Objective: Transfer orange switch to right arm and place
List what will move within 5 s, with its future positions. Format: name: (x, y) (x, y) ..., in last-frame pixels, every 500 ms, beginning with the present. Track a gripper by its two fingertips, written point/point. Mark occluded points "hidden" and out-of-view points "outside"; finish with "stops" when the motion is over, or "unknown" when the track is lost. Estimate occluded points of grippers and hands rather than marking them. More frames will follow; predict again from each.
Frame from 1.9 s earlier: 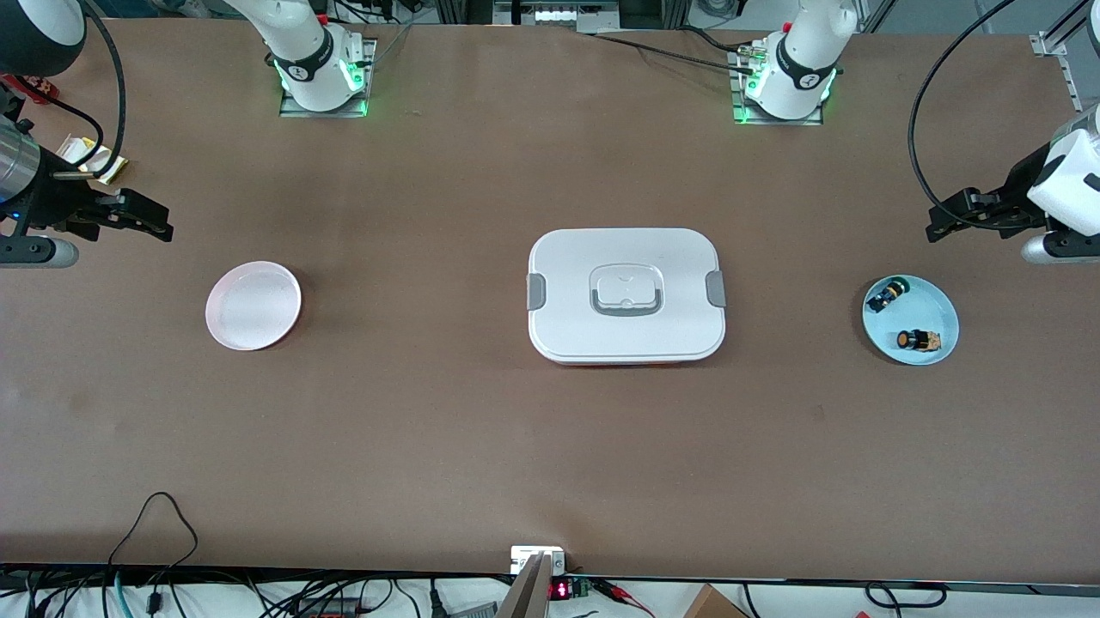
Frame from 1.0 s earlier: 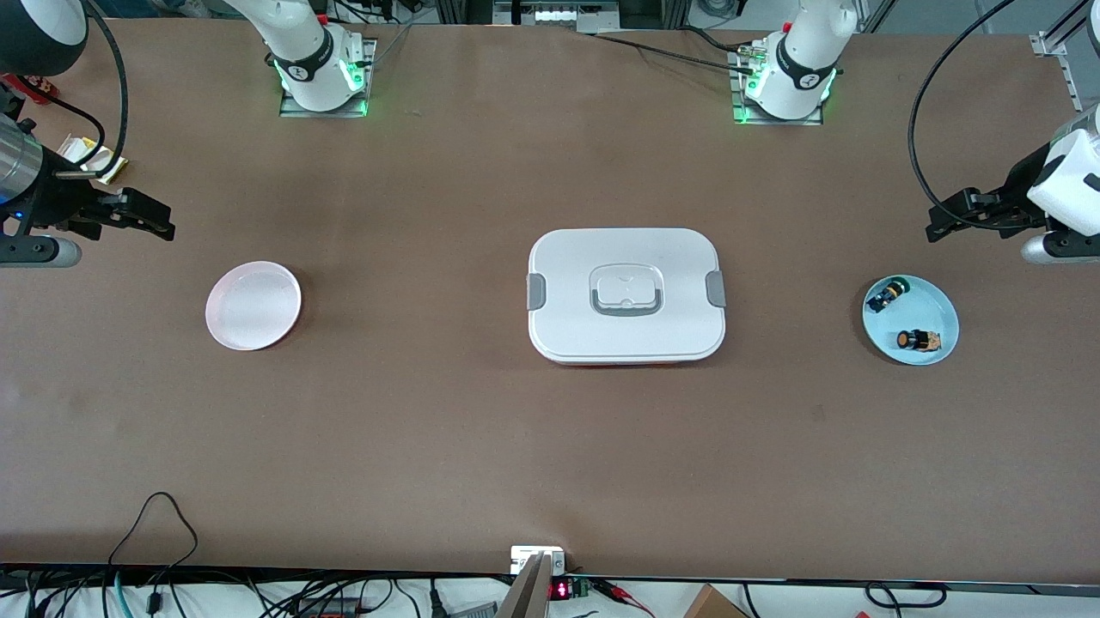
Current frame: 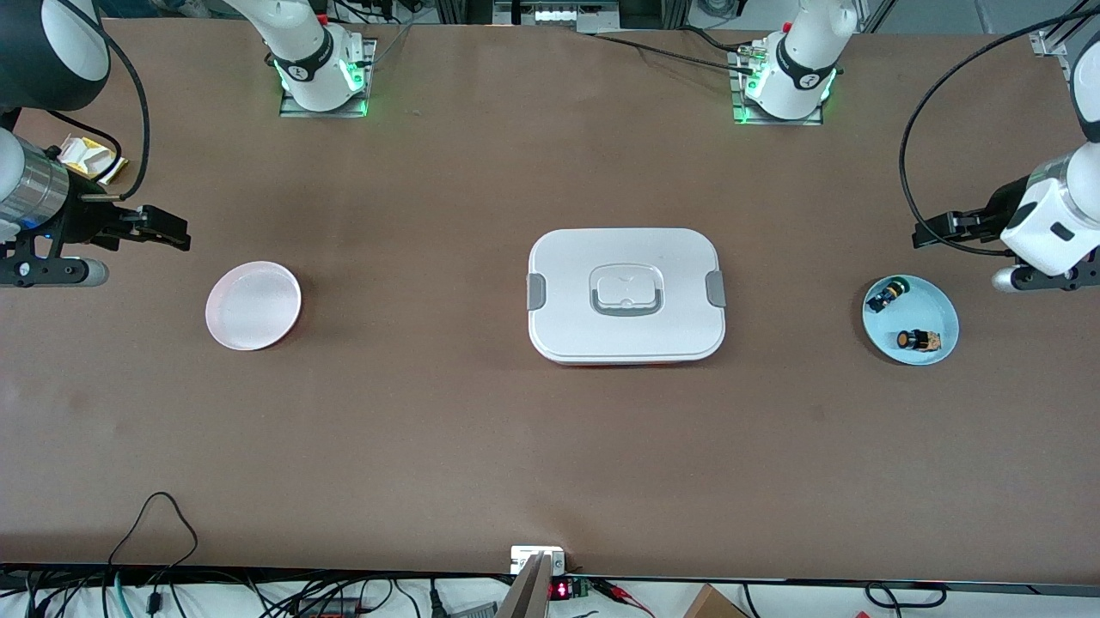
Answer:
orange and black switch: (919, 340) (919, 340) (919, 340) (919, 340) (919, 340) (919, 340) (916, 338) (914, 338) (911, 328) (888, 301) (823, 270)
robot's left gripper: (916, 241)/(978, 237) (947, 283)/(1005, 274) (936, 334)/(991, 336) (926, 334)/(976, 337) (909, 337)/(956, 340) (902, 337)/(948, 340) (898, 341)/(942, 344) (895, 338)/(932, 341) (895, 335)/(929, 338) (880, 294)/(913, 303) (807, 258)/(826, 275)
robot's right gripper: (121, 245)/(185, 246) (122, 246)/(187, 246) (143, 246)/(209, 243) (140, 246)/(206, 243) (139, 246)/(205, 243) (139, 246)/(205, 243) (139, 246)/(205, 243) (139, 245)/(205, 243) (139, 245)/(205, 243) (139, 245)/(205, 242) (162, 246)/(225, 242)

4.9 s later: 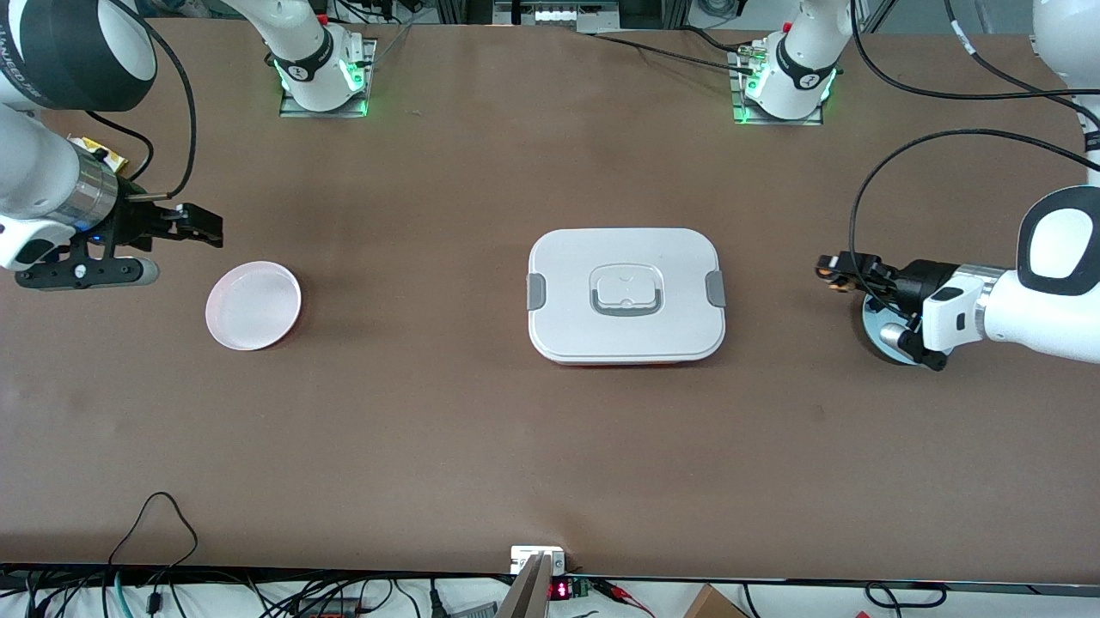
orange and black switch: (837, 273) (719, 252) (622, 247) (525, 242) (494, 239) stops
robot's left gripper: (818, 262)/(840, 278) (708, 233)/(716, 264) (600, 210)/(600, 262) (500, 215)/(501, 269) (488, 215)/(489, 268) stops
robot's right gripper: (155, 246)/(219, 243) (215, 247)/(268, 240) (290, 246)/(330, 238) (341, 235)/(362, 230) (360, 232)/(360, 241) (391, 226)/(379, 238) (429, 228)/(416, 240) (466, 231)/(455, 244) (483, 235)/(471, 250) (493, 230)/(483, 245) (501, 229)/(494, 240)

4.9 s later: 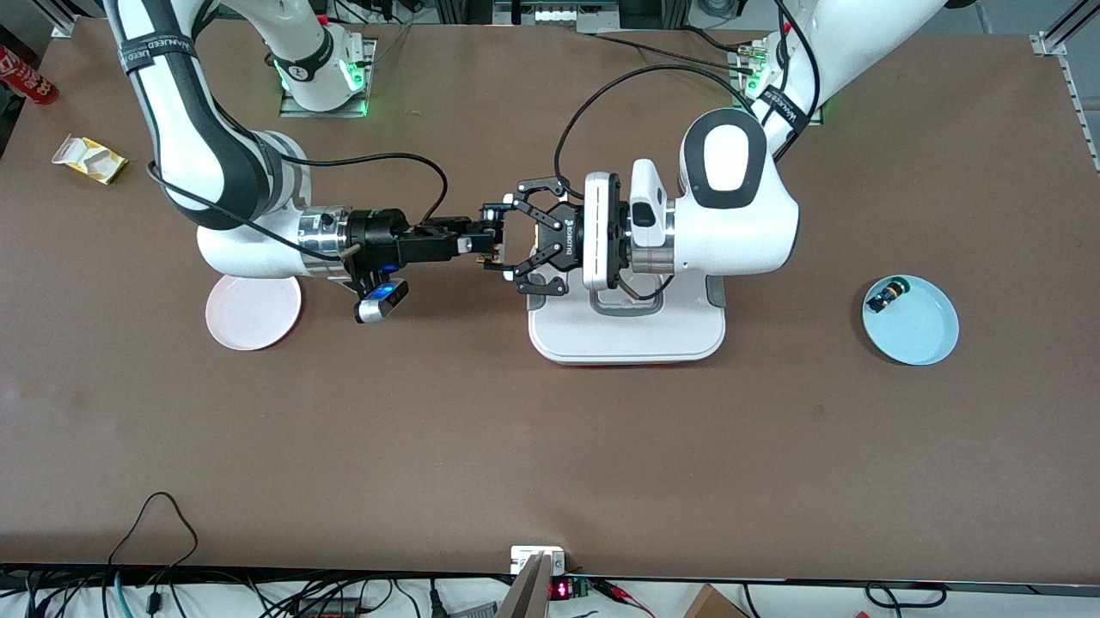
orange and black switch: (490, 237) (490, 239) (488, 241) (472, 241) (423, 238) (375, 234) (313, 246) hidden hidden hidden (251, 306)
robot's left gripper: (485, 211)/(485, 264) (485, 213)/(485, 265) (491, 208)/(491, 273) (496, 208)/(497, 277) (534, 188)/(528, 260) (612, 178)/(608, 245) (664, 171)/(684, 230) (730, 205)/(772, 250) (786, 226)/(839, 264) (843, 255)/(913, 272) (880, 241)/(948, 243)
robot's right gripper: (499, 229)/(492, 242) (504, 232)/(500, 237) (503, 234)/(499, 239) (492, 241)/(487, 247) (457, 233)/(456, 236) (380, 232)/(387, 226) (308, 248)/(320, 233) (235, 294)/(246, 273) (224, 319)/(231, 298) (247, 318)/(253, 297) (249, 320)/(254, 301)

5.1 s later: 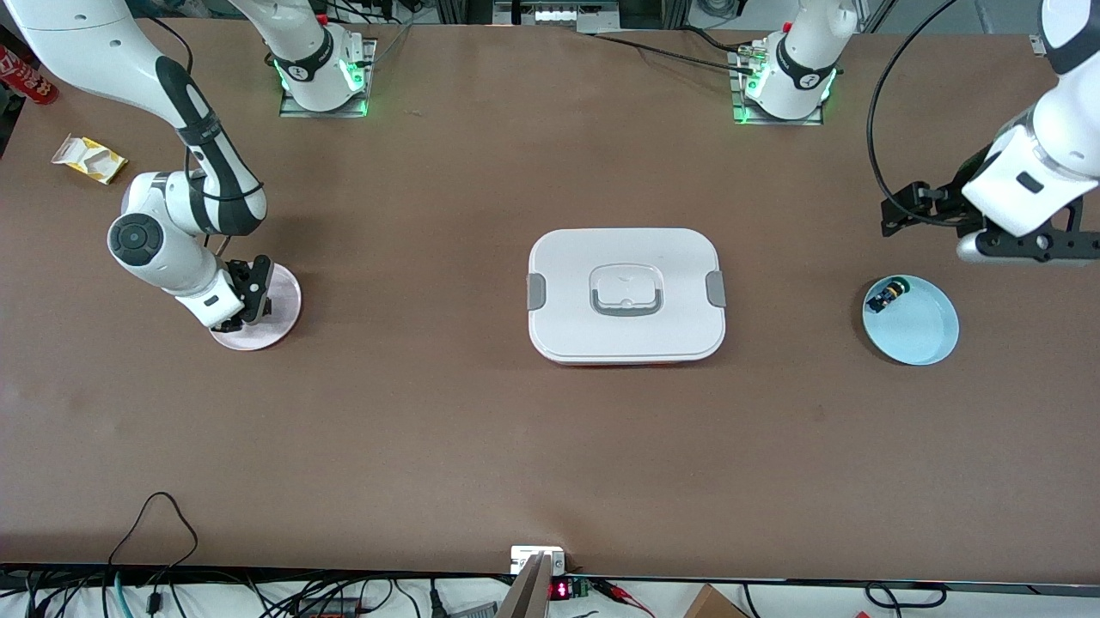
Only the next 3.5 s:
robot's right gripper: (249, 320)/(254, 301) (232, 325)/(247, 290) (198, 317)/(232, 280) (215, 273)/(260, 261) (176, 235)/(228, 232) (114, 240)/(175, 240) (80, 260)/(146, 261) (107, 252)/(171, 255)

